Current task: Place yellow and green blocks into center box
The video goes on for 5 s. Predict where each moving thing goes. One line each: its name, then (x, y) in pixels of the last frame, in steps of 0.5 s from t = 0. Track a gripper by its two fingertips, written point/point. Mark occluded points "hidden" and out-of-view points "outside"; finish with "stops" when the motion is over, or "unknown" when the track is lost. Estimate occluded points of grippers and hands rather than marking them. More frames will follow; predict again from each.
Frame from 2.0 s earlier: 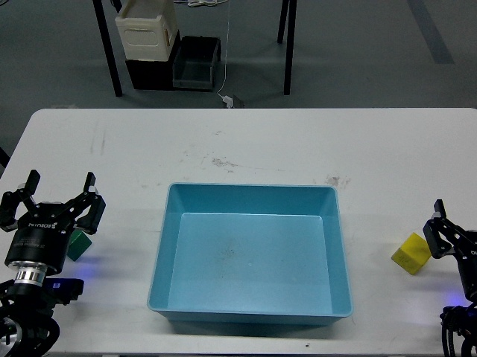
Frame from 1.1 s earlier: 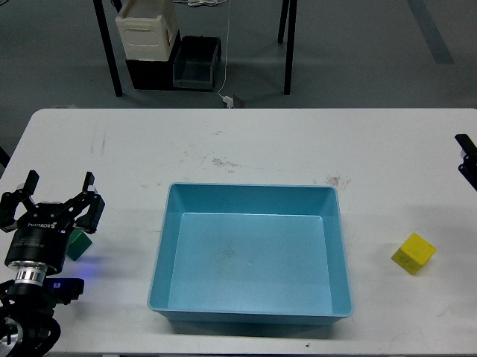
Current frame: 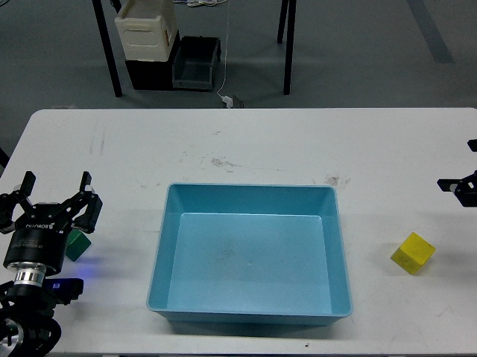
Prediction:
yellow block: (414, 254) (414, 254) (414, 254) (414, 254) (414, 254) (420, 216) (420, 97) (316, 74) (250, 176) (256, 229) (264, 251)
left gripper: (30, 173)/(86, 173) (28, 173)/(85, 173) (28, 174)/(85, 173) (28, 175)/(85, 174) (28, 175)/(85, 174) (23, 176)/(80, 174) (21, 177)/(78, 174) (21, 176)/(78, 173) (18, 177)/(75, 173) (9, 175)/(67, 171) (3, 168)/(55, 165)
right gripper: (439, 184)/(469, 144) (442, 236)/(467, 198) (414, 255)/(434, 219) (406, 267)/(426, 233) (401, 271)/(421, 238) (407, 228)/(427, 204) (404, 111)/(431, 87) (303, 94)/(327, 58) (245, 194)/(256, 158) (253, 245)/(259, 212) (256, 247)/(261, 205)

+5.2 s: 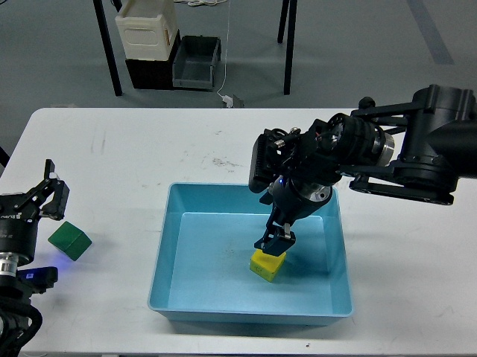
green block: (70, 241) (70, 241) (70, 241) (70, 241) (70, 241) (70, 241) (70, 241) (70, 241) (68, 238) (64, 215) (95, 109)
left gripper: (0, 164)/(49, 161) outside outside (42, 39)/(68, 46) (84, 131)/(112, 157) (71, 190)/(97, 223) (53, 211)/(79, 242) (54, 217)/(77, 248) (57, 222)/(74, 248) (54, 204)/(70, 222) (78, 98)/(96, 120)
right gripper: (257, 245)/(262, 199) (214, 125)/(236, 100) (244, 29)/(267, 22) (399, 24)/(426, 0) (450, 87)/(473, 58) (455, 111)/(476, 81) (452, 115)/(476, 83) (452, 116)/(476, 84) (455, 118)/(476, 86) (457, 119)/(476, 88) (457, 122)/(476, 91)

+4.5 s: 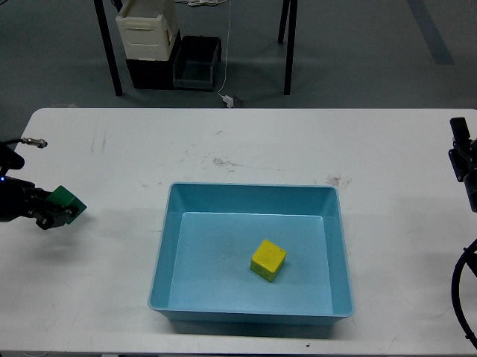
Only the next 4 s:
green block: (64, 205) (98, 100) (226, 197) (219, 225) (215, 236) stops
left gripper: (54, 195)/(71, 213) (80, 89)/(98, 112) (221, 179)/(227, 213) (221, 207)/(218, 239) (246, 189)/(257, 217) (202, 76)/(226, 117) (105, 28)/(150, 72) (62, 100)/(117, 120) (57, 141)/(110, 147)
right gripper: (457, 119)/(476, 88) (457, 123)/(476, 91) (453, 126)/(476, 94) (451, 128)/(476, 95) (439, 125)/(469, 92) (438, 114)/(472, 98) (434, 128)/(476, 125) (431, 154)/(476, 153) (432, 164)/(476, 164)

